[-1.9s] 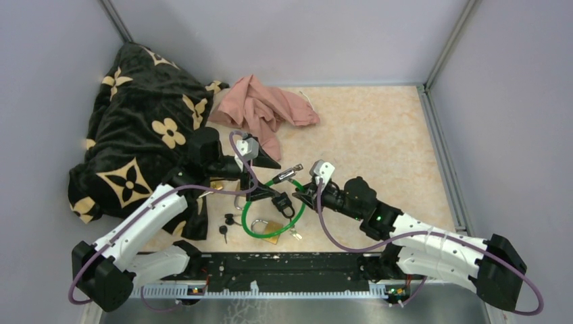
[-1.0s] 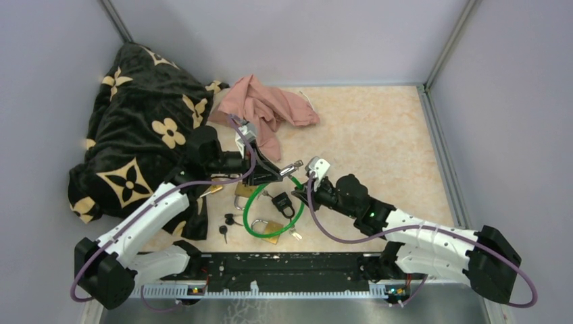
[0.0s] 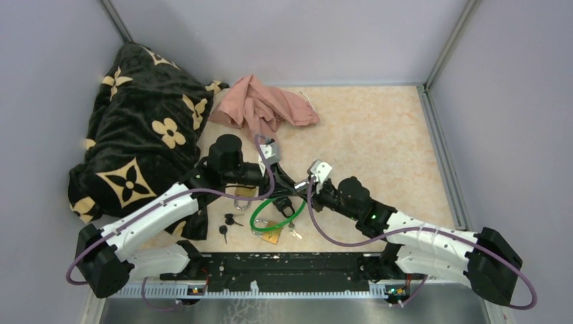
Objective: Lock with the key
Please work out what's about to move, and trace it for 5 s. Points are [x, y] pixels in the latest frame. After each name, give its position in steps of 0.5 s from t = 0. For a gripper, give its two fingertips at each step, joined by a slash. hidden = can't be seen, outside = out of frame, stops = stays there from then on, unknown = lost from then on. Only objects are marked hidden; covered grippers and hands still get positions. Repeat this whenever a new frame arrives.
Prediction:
green cable lock: [278, 209] [281, 198] [280, 196] [283, 190] [280, 198] [277, 206] [269, 216] [263, 221] stops
large brass padlock: [268, 232] [268, 233] [268, 231] [266, 233] [266, 234] [265, 236] [262, 248] [261, 252] stops
silver cable lock key: [311, 183] [312, 170] [320, 170] [320, 170] [320, 180] [320, 189] [318, 202] [315, 207] stops
robot's left gripper: [298, 188]/[298, 193] [294, 173]/[296, 178] [304, 174]/[304, 179] [303, 168]/[303, 173] [305, 182]/[305, 187] [304, 188]/[304, 193] [298, 199]/[298, 204] [295, 202]/[295, 207] stops
robot's right gripper: [295, 190]/[296, 189] [300, 191]/[302, 189] [299, 186]/[301, 185] [303, 181]/[305, 180] [300, 190]/[301, 189] [299, 194]/[304, 189] [300, 207]/[311, 190] [309, 191]/[319, 182] [310, 209]/[316, 202] [309, 206]/[312, 202] [308, 207]/[309, 206]

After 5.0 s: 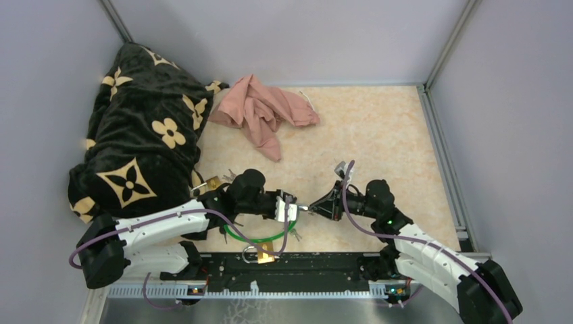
robot's right gripper: [308, 207]/[309, 206] [307, 210]/[307, 209] [307, 211]/[308, 211] [308, 208]/[309, 213] [305, 205]/[310, 205] [302, 225]/[311, 216] [291, 225]/[299, 213] [294, 221]/[301, 212] [293, 219]/[293, 218] stops

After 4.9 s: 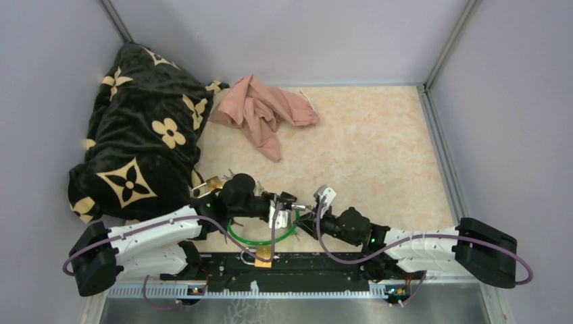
green cable lock: [263, 224] [265, 198] [262, 202] [260, 204] stops
silver cable lock key: [309, 209] [309, 187] [308, 194] [307, 199] [306, 199] [306, 201] [306, 201] [306, 201] [306, 200] [301, 192] [300, 197]
robot's left gripper: [294, 206]/[293, 211] [294, 183]/[294, 188] [292, 194]/[292, 199] [290, 194]/[289, 199] stops
robot's right gripper: [295, 218]/[295, 217] [295, 191]/[295, 190] [293, 204]/[294, 202] [291, 214]/[298, 205] [305, 209]/[312, 200] [306, 198]/[310, 195] [305, 203]/[306, 201] [305, 202]/[305, 202] [308, 200]/[308, 201] [299, 193]/[299, 193] [295, 195]/[297, 200]

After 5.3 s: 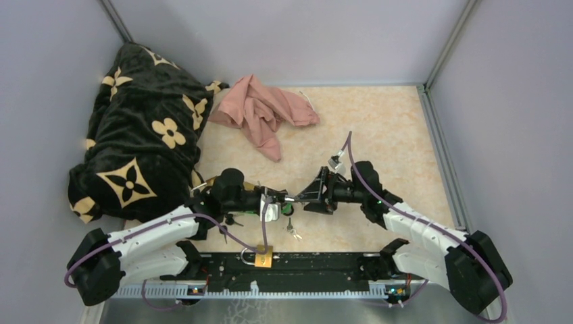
silver cable lock key: [300, 200] [302, 197] [302, 196] [300, 192] [298, 187] [296, 186] [298, 189] [301, 189] [300, 188] [299, 191] [299, 193]
robot's right gripper: [295, 198]/[303, 207] [297, 222]/[302, 215] [287, 215]/[296, 203] [280, 205]/[287, 197] [279, 200]/[280, 199] [278, 199]/[279, 198] [280, 202]/[281, 201] [286, 200]/[287, 199] [283, 194]/[285, 192] [285, 199]/[286, 198] [283, 203]/[287, 198]

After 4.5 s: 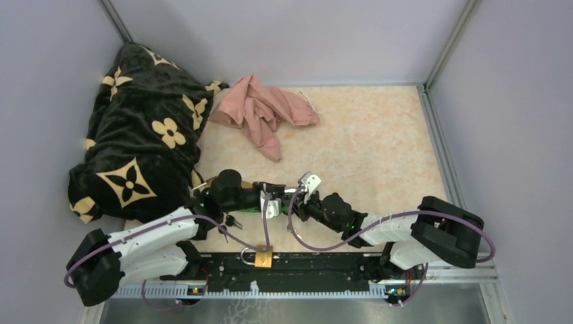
silver cable lock key: [299, 192] [299, 194] [299, 195] [299, 196] [299, 196] [298, 199] stops
robot's right gripper: [285, 199]/[286, 198] [283, 204]/[288, 198] [288, 229]/[293, 221] [306, 189]/[313, 187] [296, 197]/[300, 194] [296, 198]/[296, 198] [293, 200]/[294, 201] [291, 199]/[293, 203] [305, 203]/[315, 209] [296, 215]/[300, 213] [285, 213]/[290, 210]

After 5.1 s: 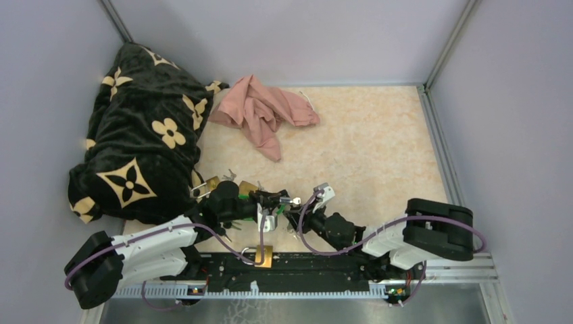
green cable lock: [251, 207] [250, 207] [250, 209] [251, 208] [253, 204] [248, 218] [245, 226] [242, 235] [241, 242] stops
large brass padlock: [259, 257] [259, 257] [259, 257] [259, 257] [259, 257] [259, 257] [261, 261] [265, 267] [269, 270] stops
silver cable lock key: [295, 201] [295, 200] [295, 198] [297, 191] [297, 184] [291, 193] [287, 199] [286, 207] [286, 214] stops
black-headed keys: [227, 230] [227, 230] [226, 233] [223, 244] stops
robot's left gripper: [280, 196]/[280, 201] [280, 196]/[280, 200] [280, 195]/[280, 200] [281, 190]/[281, 195] [282, 185]/[283, 190] [277, 193]/[278, 198] [274, 200]/[275, 205] [271, 204]/[272, 208] [270, 211]/[270, 216] stops
robot's right gripper: [284, 211]/[290, 208] [279, 209]/[285, 206] [275, 204]/[276, 203] [279, 196]/[280, 195] [281, 188]/[282, 187] [276, 202]/[277, 201] [273, 211]/[275, 210] [271, 218]/[277, 211] [279, 211]/[293, 196] [286, 208]/[293, 206] [285, 215]/[289, 215]

